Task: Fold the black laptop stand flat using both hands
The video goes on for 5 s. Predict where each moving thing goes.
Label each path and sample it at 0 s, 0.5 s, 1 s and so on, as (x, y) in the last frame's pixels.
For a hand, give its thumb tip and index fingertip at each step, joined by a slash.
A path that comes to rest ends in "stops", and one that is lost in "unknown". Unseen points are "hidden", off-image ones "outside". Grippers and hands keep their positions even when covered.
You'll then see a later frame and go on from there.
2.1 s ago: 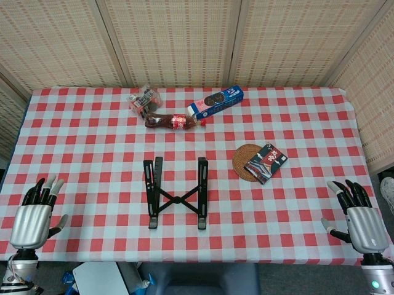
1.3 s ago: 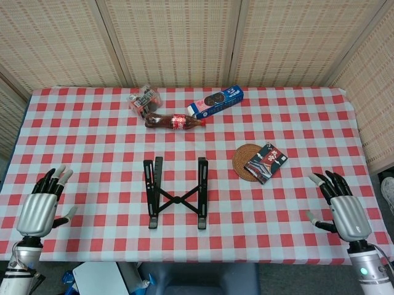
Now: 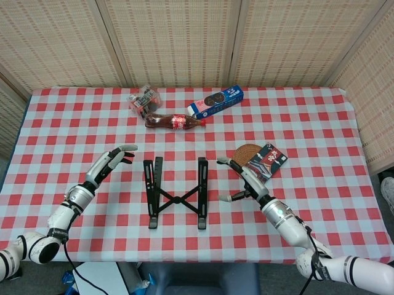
black folding laptop stand: (177, 194) (177, 195) (175, 199) (175, 203) (175, 204) (175, 204) (175, 205) (174, 205) (174, 206) (174, 206) (171, 209)
left robot hand: (123, 154)/(137, 147) (136, 159)/(153, 164) (132, 174)/(153, 180) (128, 201)/(149, 202) (133, 205)/(151, 205) (132, 204)/(150, 204) (136, 193)/(156, 197) (144, 199)/(163, 206) (147, 202)/(164, 208) (141, 211)/(153, 203) (137, 224)/(145, 204)
right robot hand: (219, 197)/(217, 159) (202, 200)/(199, 162) (201, 217)/(192, 188) (206, 236)/(194, 206) (197, 231)/(185, 204) (194, 235)/(183, 210) (196, 235)/(185, 211) (196, 230)/(184, 204) (197, 226)/(186, 199) (198, 222)/(187, 194) (200, 222)/(189, 192)

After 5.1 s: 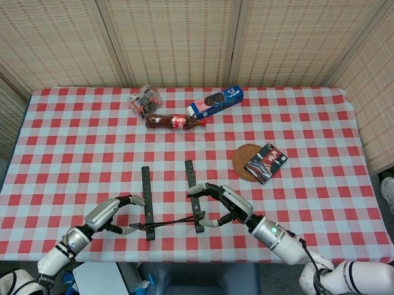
left robot hand: (136, 228)/(144, 205) (133, 228)/(143, 201) (137, 238)/(144, 215) (146, 233)/(147, 218) (148, 230)/(146, 220) (146, 230)/(145, 222) (145, 230)/(144, 222) (144, 229)/(143, 220) stops
right robot hand: (200, 222)/(189, 192) (202, 224)/(190, 194) (203, 223)/(192, 194) (204, 223)/(194, 193) (204, 223)/(194, 193) (204, 223)/(193, 194) (204, 224)/(194, 194) (208, 223)/(199, 196) (210, 221)/(203, 200) (202, 222)/(198, 209) (196, 223)/(194, 214)

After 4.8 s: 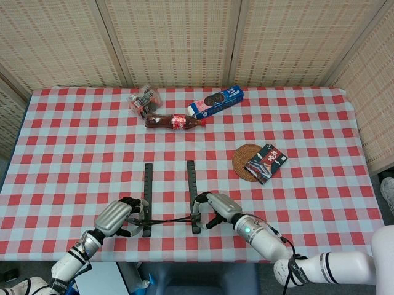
black folding laptop stand: (169, 208) (169, 208) (169, 208) (170, 207) (170, 203) (171, 199) stops
left robot hand: (142, 227)/(141, 219) (141, 227)/(140, 218) (141, 227)/(140, 218) (137, 227)/(146, 201) (128, 221)/(135, 190) (121, 206)/(130, 175) (123, 188)/(135, 159) (133, 182)/(148, 155) (139, 183)/(153, 156) (141, 183)/(154, 157) (142, 184)/(154, 157)
right robot hand: (197, 224)/(195, 214) (195, 222)/(193, 214) (195, 223)/(193, 214) (193, 223)/(184, 194) (188, 205)/(185, 165) (196, 193)/(192, 151) (206, 203)/(188, 165) (208, 211)/(182, 183) (201, 208)/(178, 187) (196, 208)/(173, 188) (191, 208)/(169, 189)

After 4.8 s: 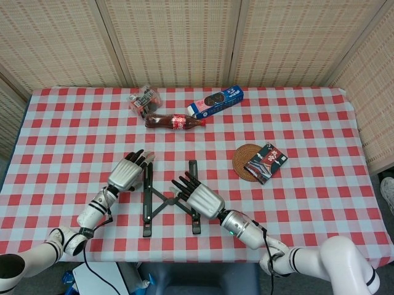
left robot hand: (142, 183)/(154, 157) (142, 186)/(153, 157) (145, 188)/(154, 159) (151, 191)/(160, 160) (147, 189)/(153, 157) (129, 185)/(136, 152) (120, 183)/(126, 150) (117, 183)/(122, 150) (117, 183)/(121, 151) (112, 182)/(116, 148) (92, 187)/(92, 151)
right robot hand: (193, 208)/(171, 189) (188, 206)/(166, 189) (183, 206)/(161, 187) (176, 208)/(154, 188) (175, 208)/(150, 189) (175, 213)/(150, 204) (175, 215)/(151, 211) (175, 215)/(150, 213) (173, 215)/(153, 213) (177, 208)/(157, 198) (221, 196)/(201, 169)

